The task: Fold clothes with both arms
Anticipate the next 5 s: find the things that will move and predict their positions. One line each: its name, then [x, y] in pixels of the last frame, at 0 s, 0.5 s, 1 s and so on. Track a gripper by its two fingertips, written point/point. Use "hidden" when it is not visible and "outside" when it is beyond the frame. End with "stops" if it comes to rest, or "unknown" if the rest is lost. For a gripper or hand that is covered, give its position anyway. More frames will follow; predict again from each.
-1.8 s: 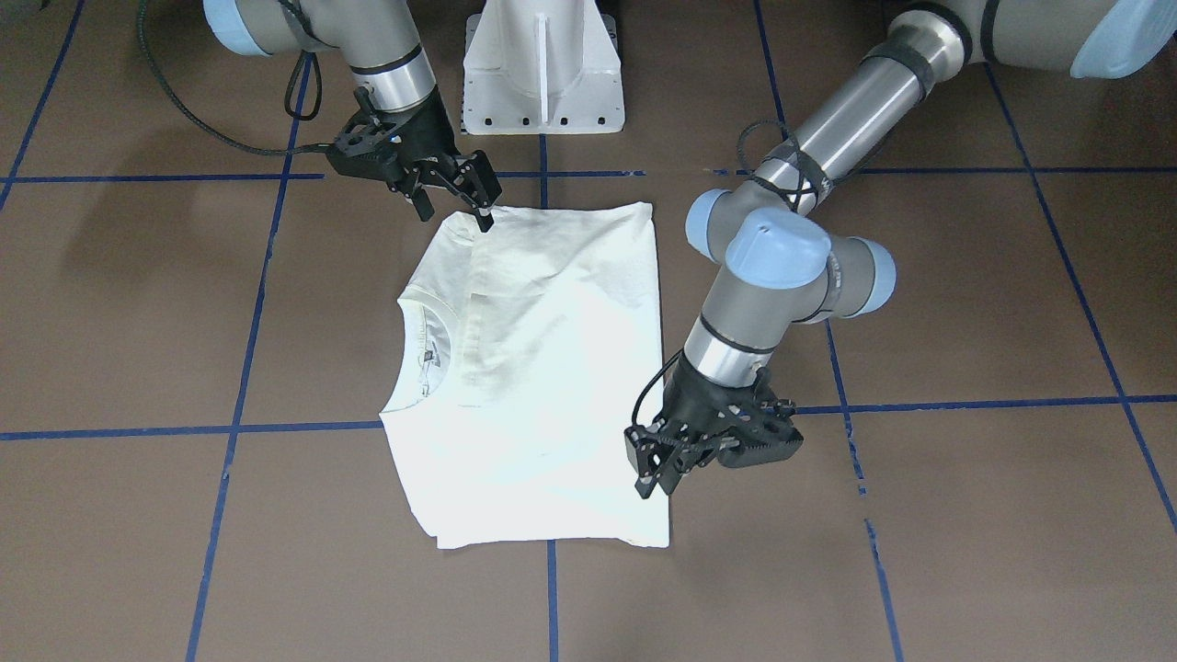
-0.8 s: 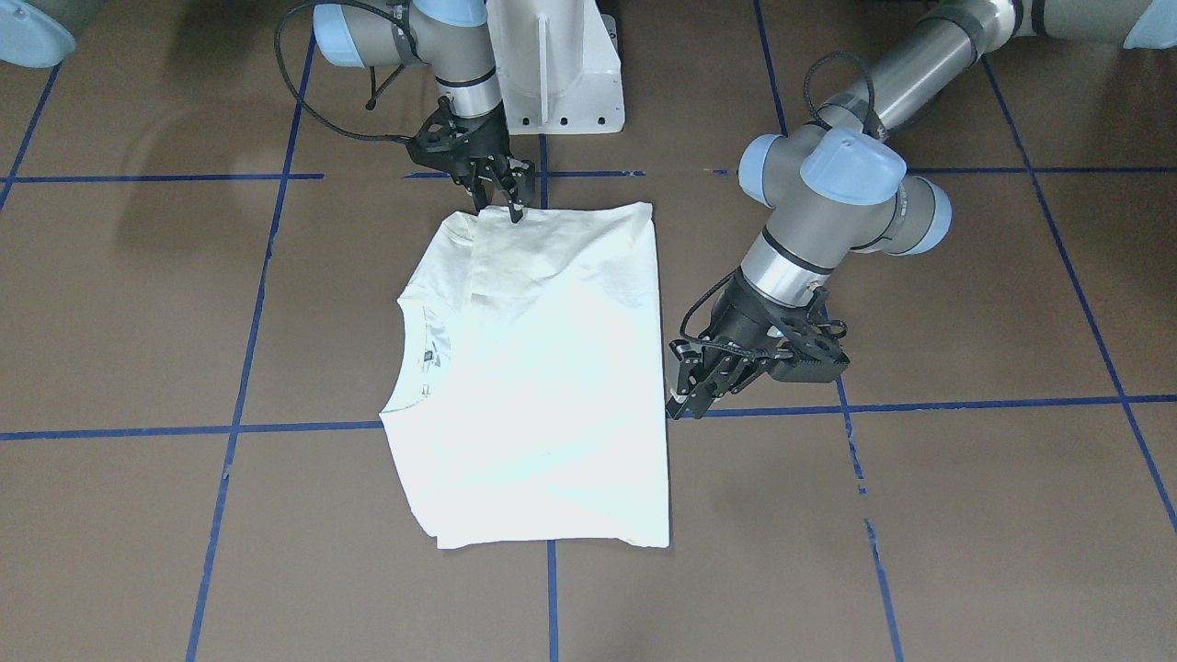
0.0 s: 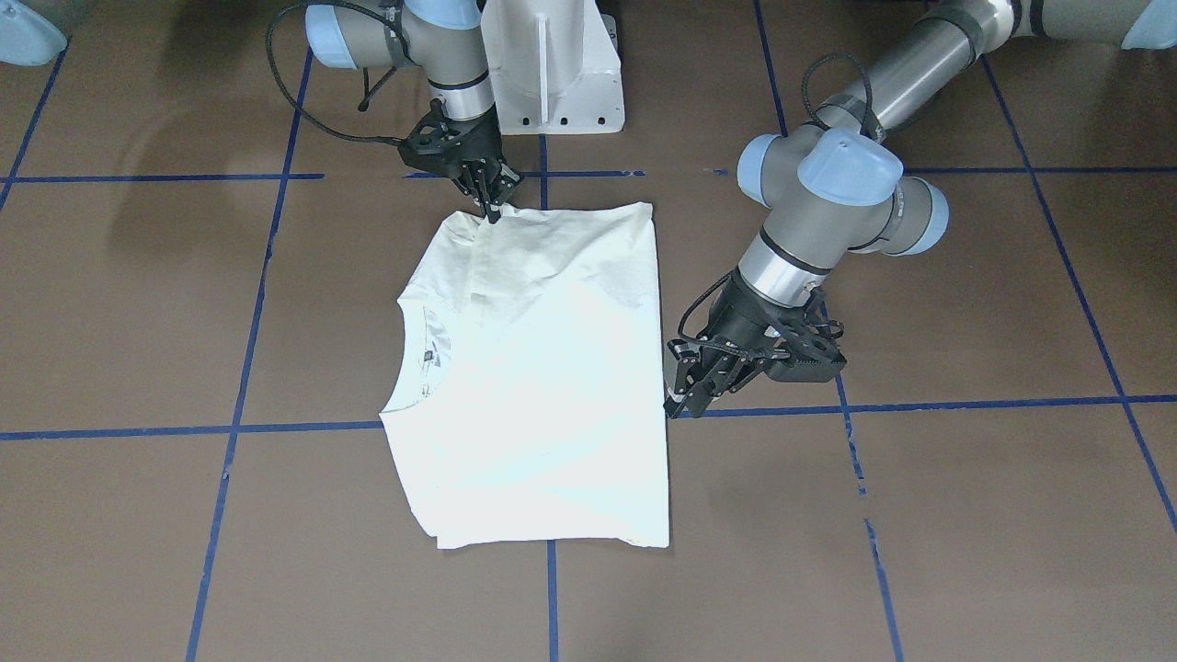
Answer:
robot's left gripper: [689, 415]/[668, 415] [688, 413]/[665, 414] [686, 411]/[664, 412] [686, 410]/[664, 411] [685, 410]/[663, 410] [685, 409]/[663, 410] [685, 409]/[663, 410] [684, 409]/[662, 409] [683, 408]/[661, 409] [680, 401]/[658, 403] [669, 271]/[647, 272]
robot's right gripper: [496, 225]/[491, 224] [488, 216]/[486, 216] [465, 214]/[464, 214] [453, 213]/[447, 211] [460, 219]/[435, 210] [459, 232]/[429, 221] [459, 236]/[427, 224] [456, 235]/[429, 225] [445, 230]/[444, 229] [454, 216]/[453, 216] [456, 205]/[455, 205]

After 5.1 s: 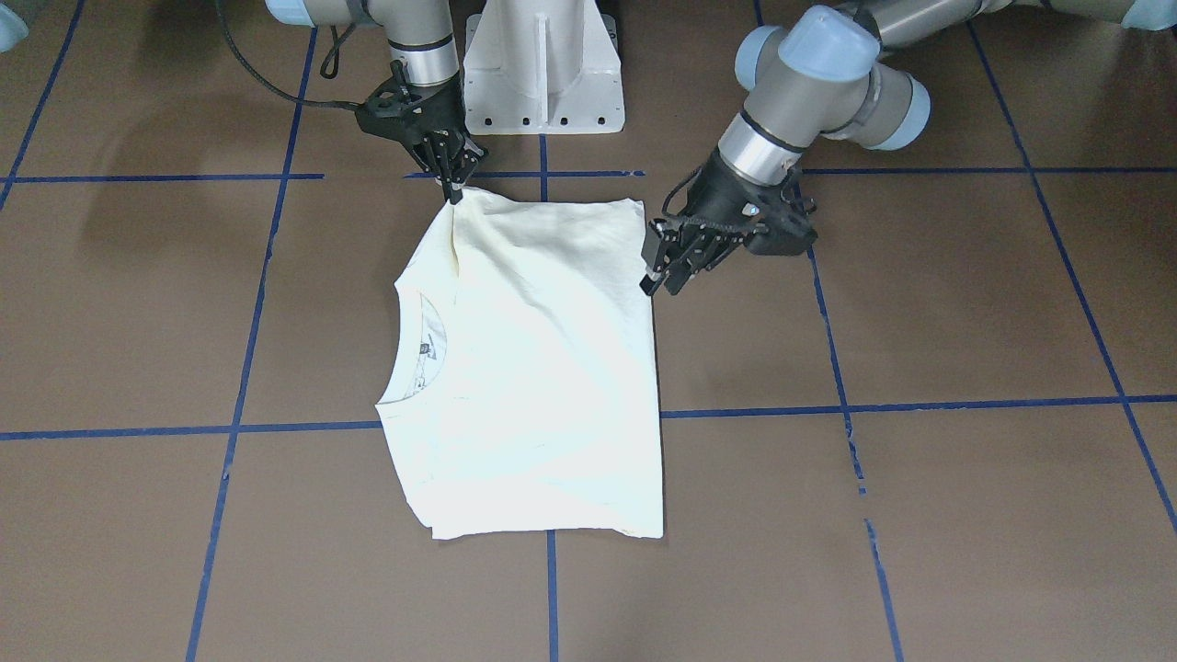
white T-shirt: [530, 370] [530, 370] [530, 370] [530, 370] [530, 370] [529, 362] [528, 339] [527, 316] [525, 322] [525, 348] [524, 369]
robot's left gripper: [670, 253]/[649, 253] [652, 201]/[631, 204] [643, 204]/[622, 208] [648, 210]/[627, 215] [639, 214]/[638, 214] [638, 199]/[638, 199] [635, 180]/[634, 180] [630, 131]/[630, 131] [638, 205]/[638, 205] [653, 294]/[652, 294] [639, 343]/[638, 343]
robot's right gripper: [456, 205]/[455, 205] [457, 205]/[455, 205] [457, 205]/[455, 205] [456, 205]/[455, 205] [456, 205]/[455, 205] [457, 204]/[455, 204] [453, 195]/[451, 195] [445, 148]/[444, 148] [430, 217]/[429, 217] [415, 307]/[413, 306] [421, 359]/[420, 359]

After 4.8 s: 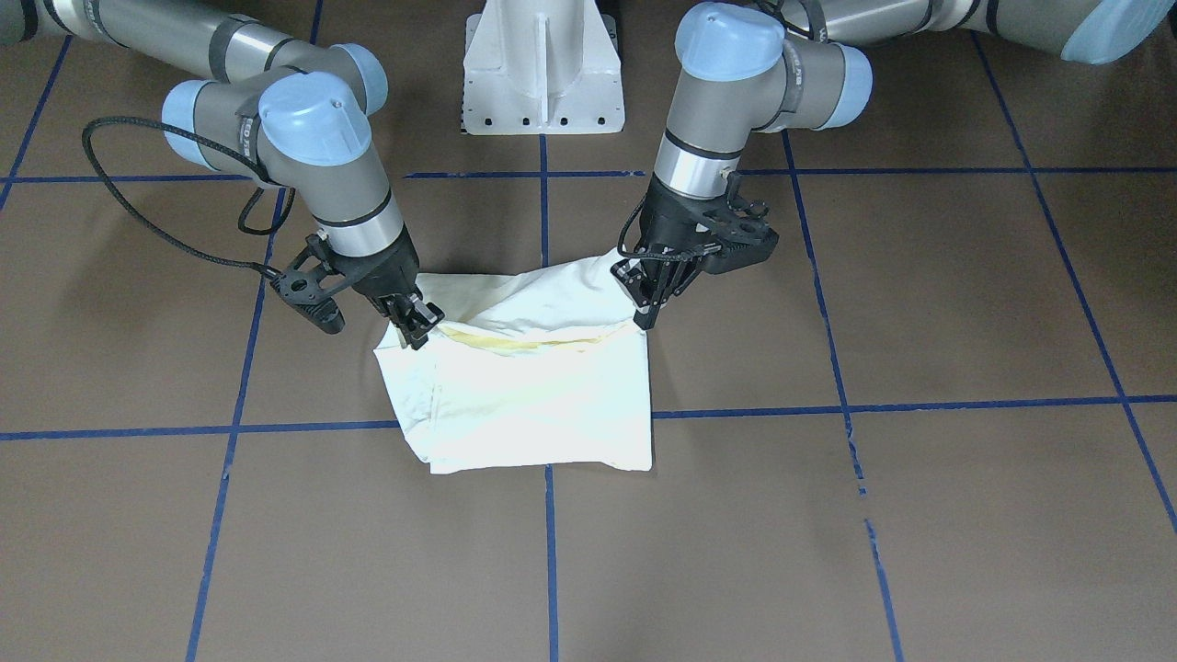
white T-shirt: [524, 364] [525, 376] [526, 388] [528, 397] stops
robot's left gripper: [643, 327]/[642, 327] [638, 373]/[638, 373] [652, 405]/[651, 406] [655, 435]/[654, 435] [701, 461]/[686, 465] [679, 417]/[679, 417] [629, 354]/[629, 354] [625, 308]/[625, 308] [626, 275]/[626, 275] [606, 293]/[606, 293] [599, 312]/[598, 312]
robot's right gripper: [419, 346]/[418, 345] [416, 374]/[415, 374] [420, 404]/[419, 403] [419, 420]/[418, 419] [419, 424]/[418, 423] stops

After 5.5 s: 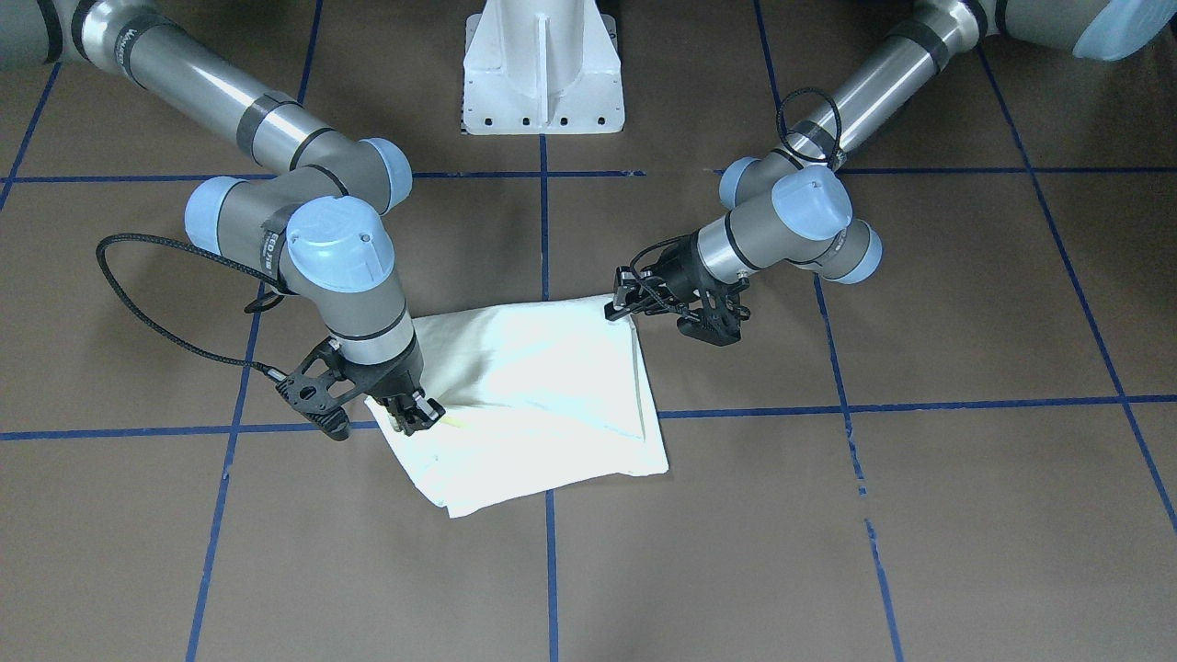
robot's left gripper: [606, 316]/[606, 316] [616, 321]/[616, 321] [645, 338]/[645, 338] [720, 367]/[719, 367] [852, 391]/[851, 390] [1077, 416]/[1077, 416] outside outside outside outside outside
robot's right gripper: [412, 432]/[411, 431] [412, 433]/[411, 432] [412, 439]/[407, 436] [380, 446]/[340, 423] [197, 412]/[134, 393] outside outside outside outside stops

